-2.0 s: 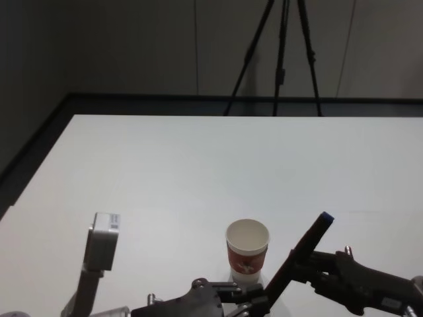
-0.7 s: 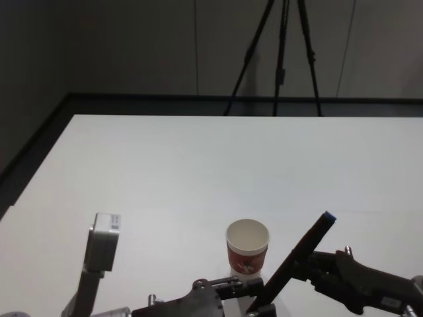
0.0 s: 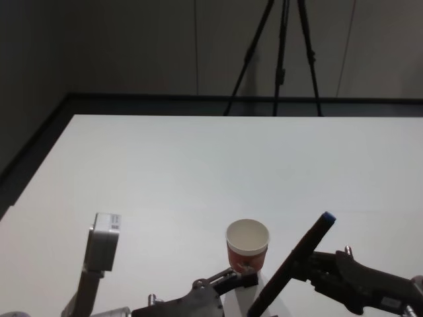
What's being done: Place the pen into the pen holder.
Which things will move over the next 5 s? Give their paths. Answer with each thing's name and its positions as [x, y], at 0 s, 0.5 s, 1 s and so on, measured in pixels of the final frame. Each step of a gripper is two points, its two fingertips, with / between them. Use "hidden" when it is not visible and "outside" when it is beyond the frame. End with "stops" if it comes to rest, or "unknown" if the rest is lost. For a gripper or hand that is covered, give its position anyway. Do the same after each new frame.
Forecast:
black pen with blue end: [291, 264] [290, 264] [303, 263] [319, 259] [327, 247] [326, 233] [317, 225] [304, 219] [298, 213] [291, 208] [285, 204]
right gripper: [291, 267]/[294, 258] [290, 268]/[293, 258] [303, 267]/[307, 256] [318, 263]/[322, 252] [326, 252]/[331, 243] [323, 238]/[329, 230] [313, 230]/[319, 223] [301, 224]/[306, 217] [294, 218]/[299, 211] [287, 213]/[292, 206] [281, 208]/[286, 201]

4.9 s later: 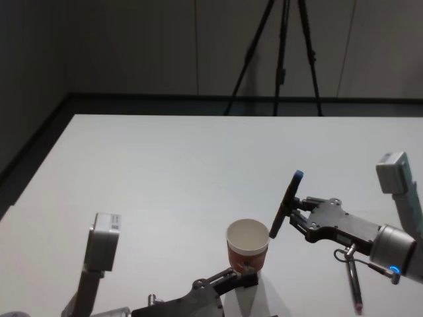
black pen with blue end: [286, 204] [281, 202] [275, 198] [269, 198] [262, 201] [257, 205] [256, 210] [255, 225] [250, 244] [244, 247] [243, 247]
right gripper: [282, 209]/[287, 201] [276, 206]/[281, 199] [271, 202]/[275, 195] [264, 201]/[268, 195] [257, 203]/[261, 197] [252, 208]/[256, 202] [252, 212]/[256, 206] [250, 215]/[257, 207] [246, 219]/[261, 204] [242, 222]/[265, 201] [244, 223]/[269, 199]

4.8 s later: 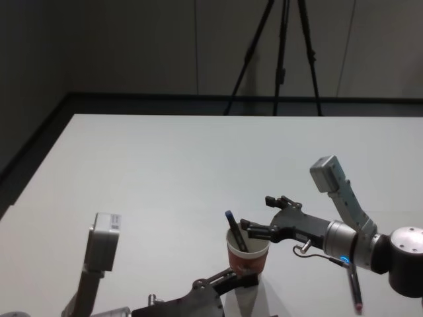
black pen with blue end: [241, 242] [247, 254] stops
left gripper: [257, 279]/[278, 316] [257, 279]/[278, 316] [257, 279]/[278, 316] [252, 276]/[274, 314] [226, 262]/[254, 300] [192, 248]/[224, 279] [158, 235]/[193, 261] [124, 224]/[162, 247] [101, 216]/[142, 237] [95, 214]/[136, 235] [94, 214]/[135, 234]
right gripper: [241, 223]/[266, 200] [248, 222]/[273, 198] [259, 219]/[285, 196] [270, 218]/[298, 195] [293, 224]/[323, 201] [321, 229]/[356, 206] [344, 231]/[384, 209] [354, 232]/[395, 209] stops

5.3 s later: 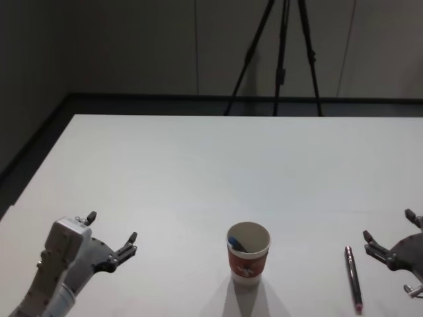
right gripper: [365, 233]/[406, 212] [384, 236]/[418, 216] [392, 238]/[422, 220] [392, 239]/[422, 222] [391, 241]/[422, 226] [383, 246]/[420, 234] [376, 251]/[418, 242] [372, 255]/[414, 246] [364, 258]/[404, 249] [360, 261]/[400, 252] [358, 265]/[398, 256]

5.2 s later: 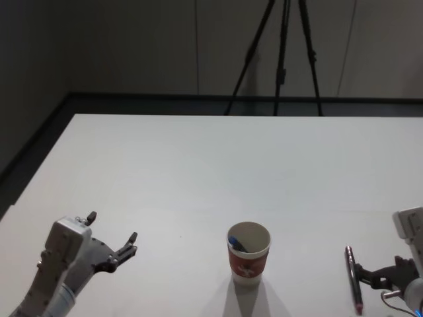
right gripper: [357, 266]/[397, 258] [352, 268]/[391, 260] [347, 271]/[386, 262] [343, 273]/[380, 264] [339, 274]/[376, 265] [337, 276]/[373, 267] [335, 279]/[371, 269] [335, 281]/[371, 272] [335, 282]/[370, 273] [337, 281]/[366, 274] [344, 281]/[360, 276]

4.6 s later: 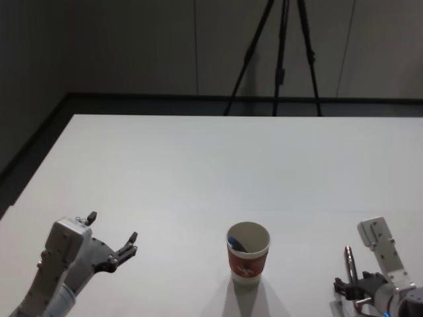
black pen with red ends: [354, 279] [352, 278] [351, 277] [352, 275] [350, 260] [340, 241] [330, 224] [321, 209] [309, 198] [296, 192] [285, 190]
right gripper: [338, 281]/[365, 274] [345, 282]/[359, 276] [348, 282]/[357, 277] [349, 279]/[358, 274] [347, 264]/[356, 259] [338, 246]/[347, 241] [329, 229]/[338, 224] [320, 215]/[329, 209] [308, 205]/[317, 199] [295, 200]/[304, 193] [285, 198]/[294, 190]

